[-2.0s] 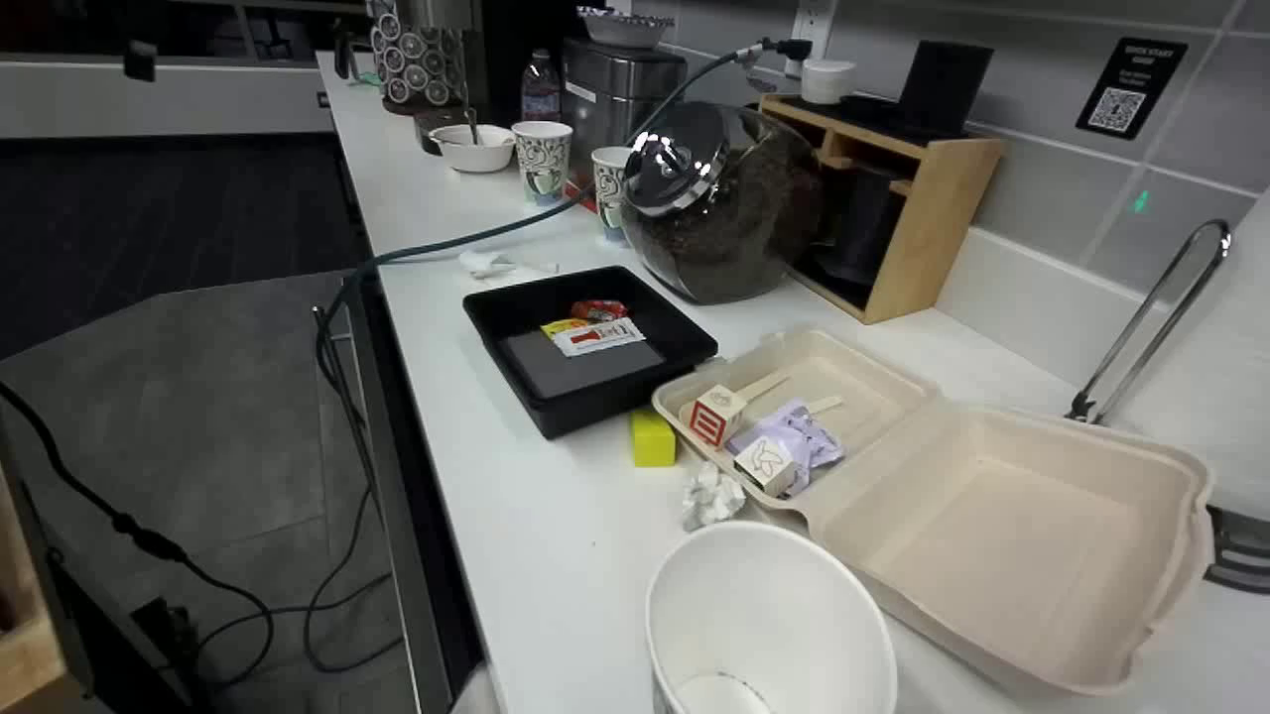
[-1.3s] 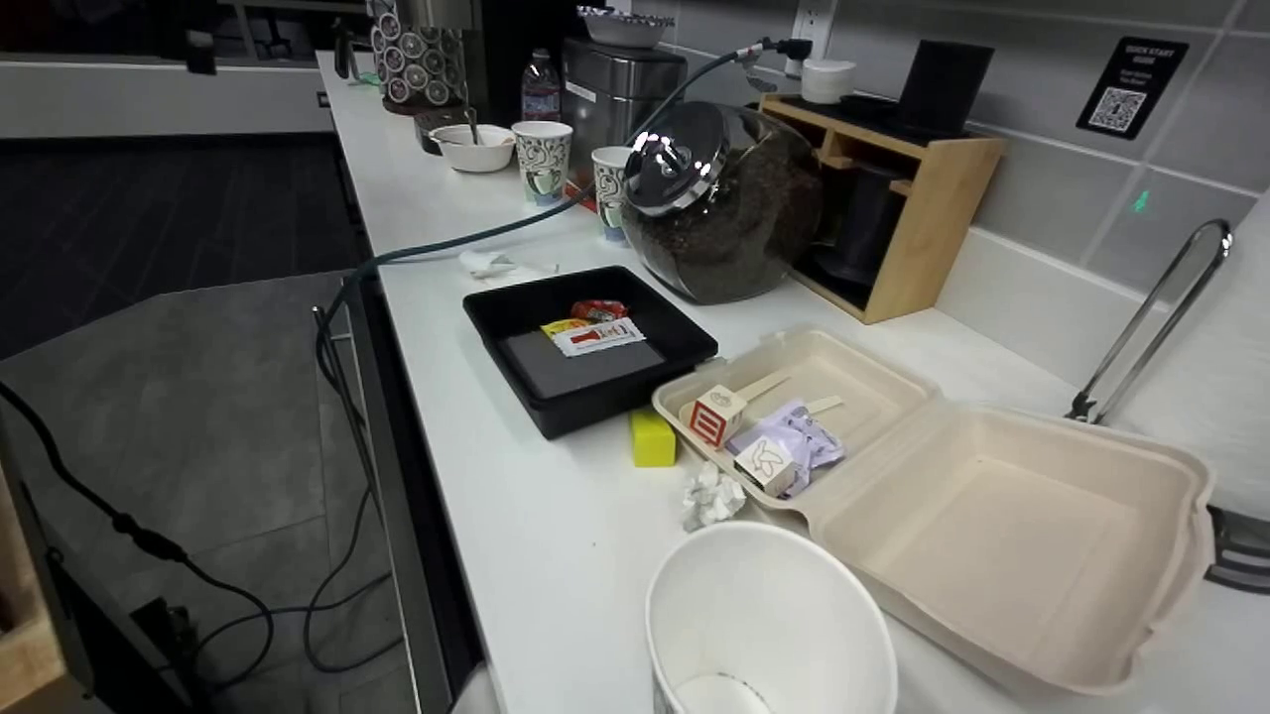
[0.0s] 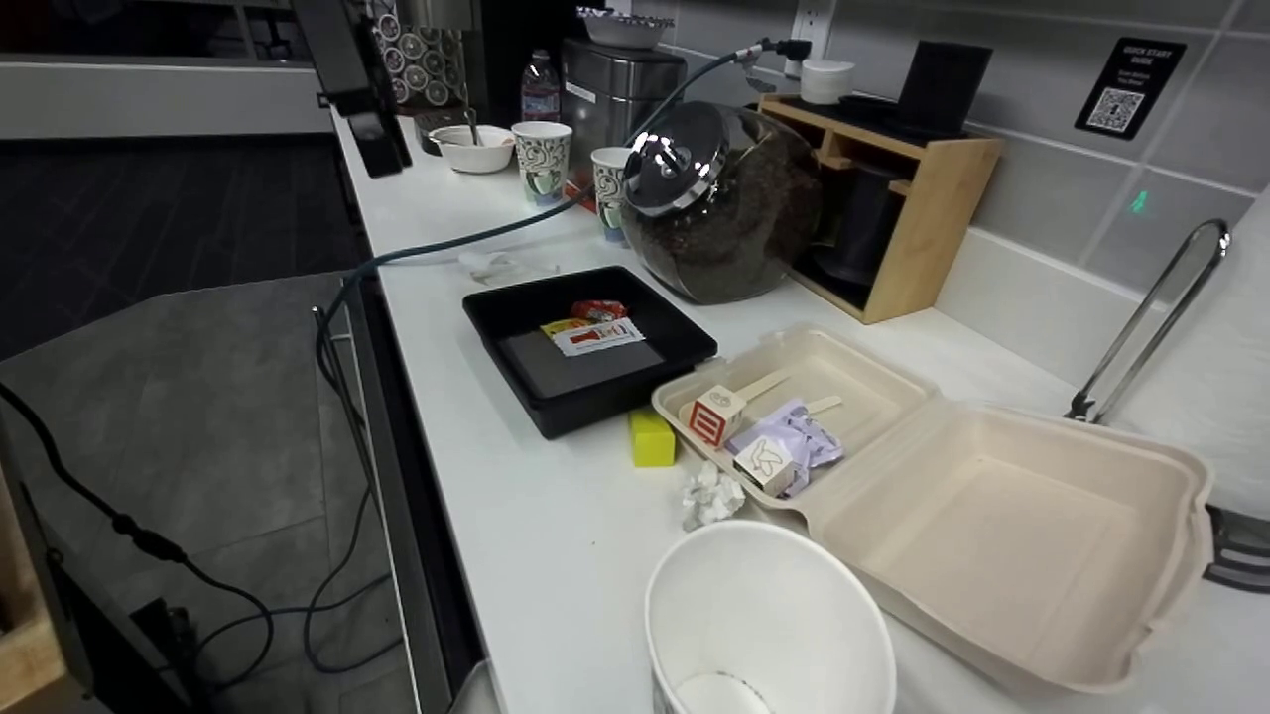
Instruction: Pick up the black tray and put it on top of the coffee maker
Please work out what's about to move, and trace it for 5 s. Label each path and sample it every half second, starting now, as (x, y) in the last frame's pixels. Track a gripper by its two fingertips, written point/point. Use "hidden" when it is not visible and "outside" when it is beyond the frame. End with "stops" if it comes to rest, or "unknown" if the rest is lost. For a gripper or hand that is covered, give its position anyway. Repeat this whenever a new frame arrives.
black plastic tray: (587, 349) (587, 349) (587, 349) (589, 351) (563, 353) (538, 294) (521, 162) (503, 30) (483, 1) (474, 0) hidden
beige clamshell takeout box: (945, 504) (945, 504) (945, 504) (948, 505) (965, 524) (976, 535) stops
yellow block: (653, 438) (653, 438) (653, 438) (654, 440) (650, 458) (647, 470) stops
crumpled white paper: (710, 498) (710, 498) (710, 498) (710, 498) (689, 525) (675, 543) stops
gripper: (385, 168)/(397, 163) (458, 290)/(456, 275) (480, 289)/(474, 275) (507, 311)/(499, 299) (506, 316)/(504, 312) (454, 271)/(452, 268) (435, 180)/(432, 180) (419, 45)/(414, 49) outside (398, 1)/(391, 4) outside

